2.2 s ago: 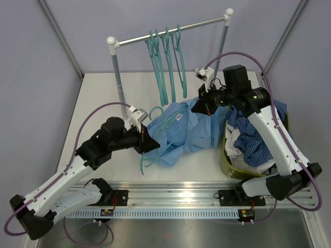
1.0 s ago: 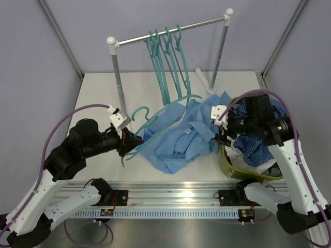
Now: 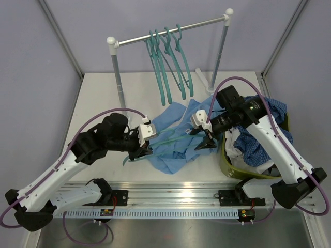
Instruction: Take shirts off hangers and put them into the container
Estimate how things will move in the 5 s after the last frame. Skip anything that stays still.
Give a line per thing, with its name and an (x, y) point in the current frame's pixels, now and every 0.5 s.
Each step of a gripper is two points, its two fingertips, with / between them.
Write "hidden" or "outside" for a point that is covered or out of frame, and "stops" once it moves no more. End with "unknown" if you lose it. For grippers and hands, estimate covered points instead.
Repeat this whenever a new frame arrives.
teal plastic hanger: (165, 144) (165, 145) (175, 130) (195, 98) (230, 72) (219, 61) (207, 51) (202, 52) stops
robot's left gripper: (152, 151)/(153, 152) (154, 148)/(154, 150) (147, 130)/(156, 150) (107, 118)/(127, 133) (114, 123)/(133, 137) (120, 126)/(137, 140) (125, 130)/(141, 144) (142, 135)/(155, 148) (162, 141)/(175, 152) (183, 141)/(196, 154) (186, 144)/(186, 144)
robot's right gripper: (195, 149)/(189, 137) (195, 150)/(192, 142) (201, 144)/(200, 142) (223, 115)/(224, 113) (241, 93)/(243, 91) (223, 80)/(224, 79) (213, 64)/(214, 64) (206, 65)/(207, 65) (211, 88)/(227, 77) (213, 125)/(226, 111) (215, 127)/(228, 113)

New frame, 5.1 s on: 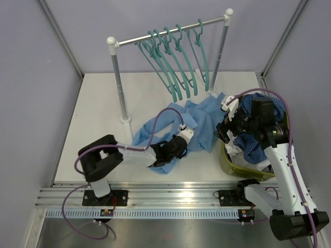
light blue shirt: (180, 131) (179, 130) (178, 129) (179, 121) (181, 113) (189, 115) (197, 102) (209, 101) (223, 111) (236, 121) (234, 126)
robot's left gripper: (181, 145)/(182, 146) (183, 129)/(183, 130) (195, 110)/(195, 110) (207, 101)/(207, 101) (211, 97)/(211, 97) (198, 95)/(198, 95) (179, 91)/(187, 104) (139, 102)/(152, 125) (122, 122)/(137, 138) (119, 128)/(134, 143) (118, 132)/(133, 146)
robot's right gripper: (214, 133)/(224, 117) (203, 145)/(202, 125) (193, 137)/(191, 116) (188, 134)/(184, 116) (188, 131)/(183, 116) (197, 128)/(194, 113) (201, 114)/(203, 97) (240, 60)/(260, 45) (274, 48)/(302, 38) (259, 108)/(279, 102) (231, 138)/(242, 131)

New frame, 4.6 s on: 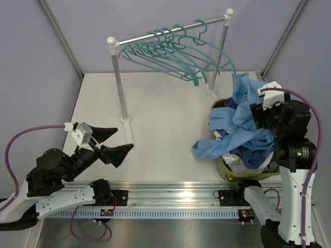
light blue shirt: (238, 122) (233, 127) (232, 128) (235, 128) (238, 127) (239, 124) (241, 120) (239, 122) (239, 119) (238, 123) (239, 123)
teal plastic hanger: (205, 51) (205, 50) (205, 51) (203, 52) (202, 53) (201, 54) (199, 54) stops
robot's left gripper: (118, 129)/(133, 144) (118, 132)/(133, 146) (121, 134)/(136, 148) (120, 134)/(135, 148) (122, 133)/(137, 147) (115, 137)/(130, 148) (106, 139)/(120, 149) (111, 138)/(126, 149) (117, 137)/(133, 147) (121, 133)/(136, 146) (125, 133)/(140, 146)
robot's right gripper: (258, 112)/(277, 106) (230, 138)/(241, 131) (231, 138)/(241, 131) (243, 124)/(256, 114) (204, 148)/(202, 128) (198, 158)/(196, 141) (202, 152)/(202, 144) (191, 143)/(191, 143) (237, 107)/(237, 107) (242, 149)/(242, 149) (239, 141)/(252, 131)

